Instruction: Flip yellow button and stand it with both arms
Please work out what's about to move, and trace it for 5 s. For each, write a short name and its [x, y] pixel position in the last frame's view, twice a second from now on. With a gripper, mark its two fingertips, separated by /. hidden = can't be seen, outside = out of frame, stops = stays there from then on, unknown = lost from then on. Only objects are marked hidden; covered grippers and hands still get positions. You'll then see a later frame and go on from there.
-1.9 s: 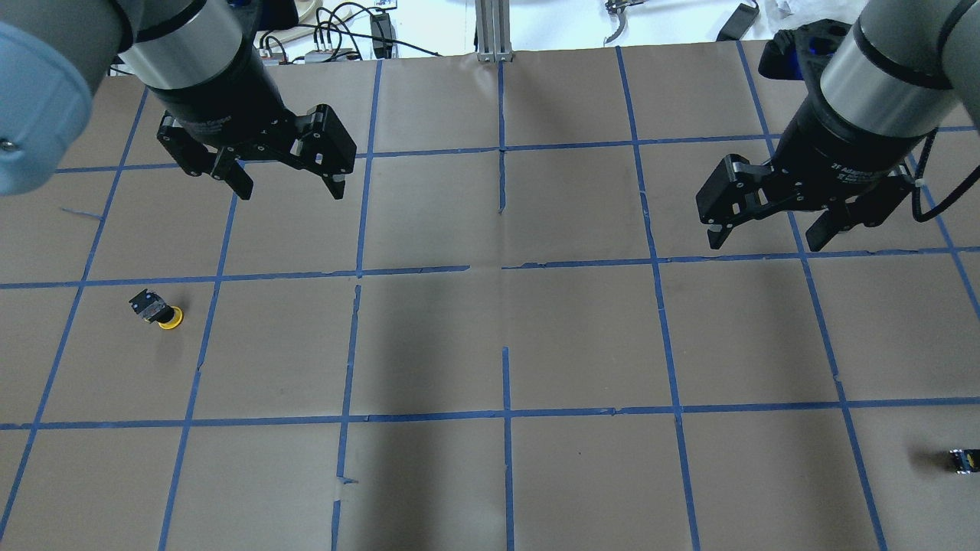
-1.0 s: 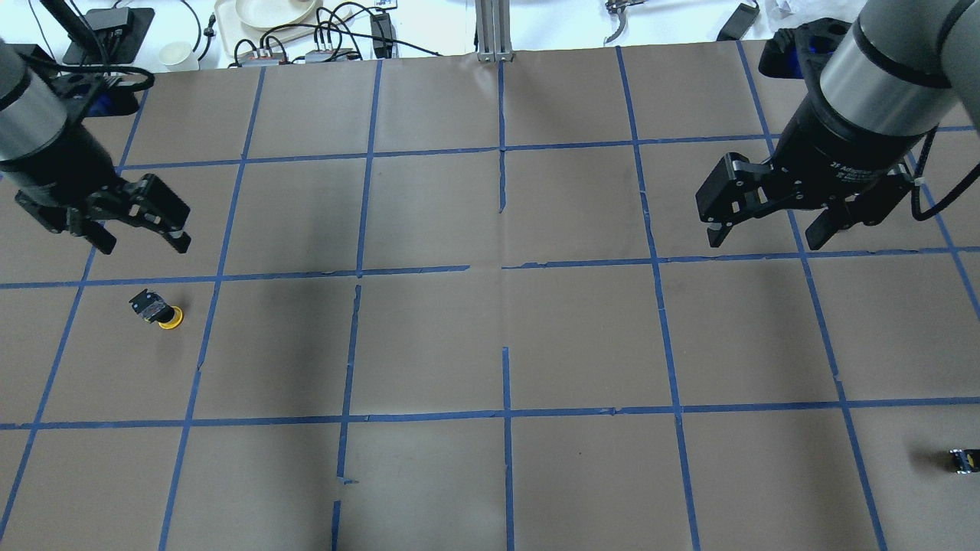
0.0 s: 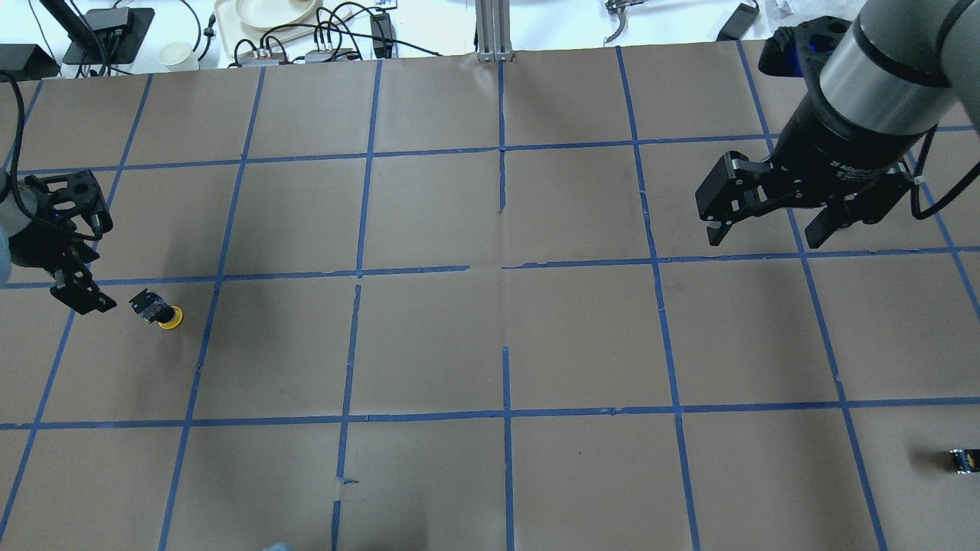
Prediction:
yellow push button: [156, 311] [156, 311] [156, 311] [156, 311] [157, 311] [158, 311] [222, 285] [293, 252] [376, 202] [471, 165] [543, 148]
robot's left gripper: [94, 262]/[110, 306] [146, 273]/[157, 319] [146, 281]/[157, 326] [133, 288]/[148, 327] [133, 286]/[148, 324] [142, 296]/[151, 317] [180, 285]/[186, 300] [278, 244]/[284, 255] [382, 193]/[384, 198] [486, 175]/[483, 177] [535, 167]/[530, 170]
robot's right gripper: [715, 238]/[806, 241] [714, 237]/[805, 239] [715, 235]/[805, 238] [714, 239]/[804, 241] [714, 247]/[803, 249] [713, 248]/[803, 250] [714, 247]/[803, 249] [714, 249]/[803, 253] [689, 227]/[773, 255] [648, 157]/[710, 217] [645, 93]/[687, 174]

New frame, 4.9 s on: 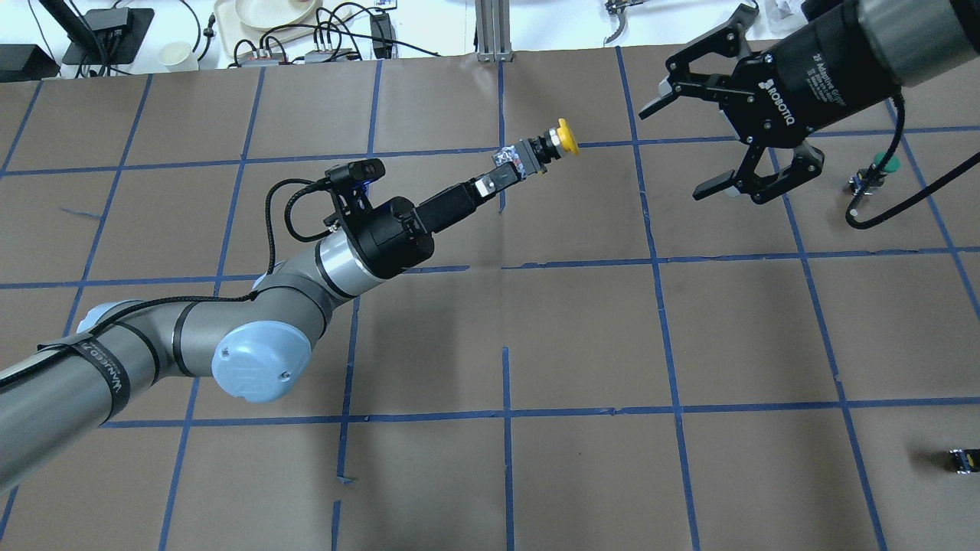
yellow push button: [537, 150] [559, 143] [580, 137] [597, 132] [597, 132] [598, 128] [659, 140] [744, 161] [828, 207] [885, 226] [908, 248]
robot's left gripper: [526, 166]/[521, 168] [562, 169]/[557, 172] [576, 150]/[570, 152] [578, 148]/[572, 149] [577, 147]/[571, 149] [578, 149]/[566, 150] [567, 166]/[555, 155] [512, 133]/[533, 104] [459, 119]/[510, 89] [316, 184]/[388, 173] [243, 196]/[323, 195]
robot's right gripper: [644, 111]/[691, 187] [631, 66]/[666, 153] [603, 75]/[643, 158] [608, 77]/[646, 156] [607, 93]/[634, 149] [610, 100]/[629, 139] [658, 82]/[677, 120] [748, 131]/[775, 152] [829, 187]/[859, 189] [880, 207]/[908, 201] [902, 233]/[928, 226]

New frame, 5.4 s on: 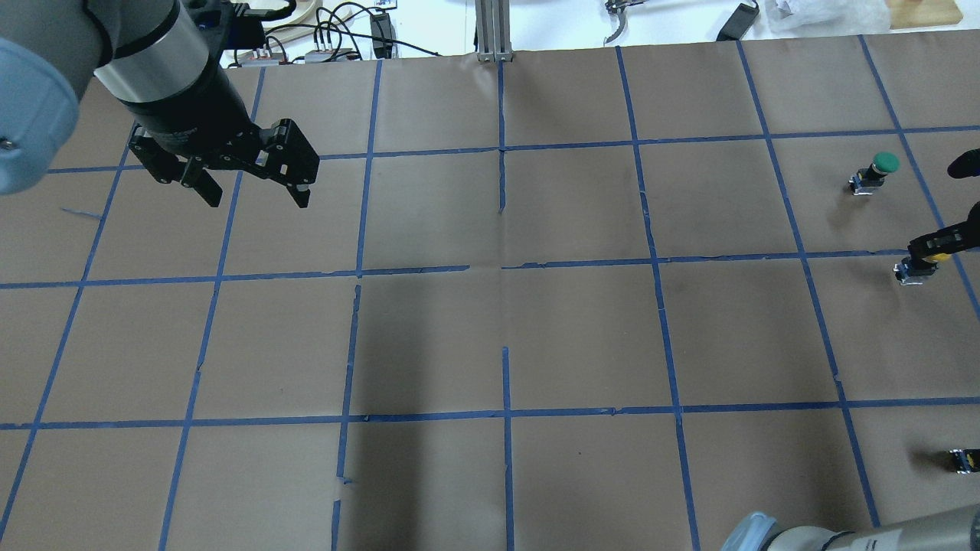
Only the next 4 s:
yellow push button: [920, 266] [914, 278] [910, 288] stops
robot's left gripper: [223, 201]/[303, 201] [221, 199]/[301, 199] [220, 198]/[300, 198] [218, 197]/[297, 198] [213, 193]/[293, 195] [202, 189]/[282, 189] [205, 193]/[285, 193] [214, 198]/[295, 191] [213, 200]/[294, 192]
robot's right gripper: [915, 249]/[942, 243] [906, 265]/[932, 259] [906, 270]/[933, 264] [908, 283]/[969, 270] [915, 262]/outside [865, 204]/[943, 208] [776, 201]/[867, 201] [738, 227]/[829, 230] [717, 232]/[806, 234]

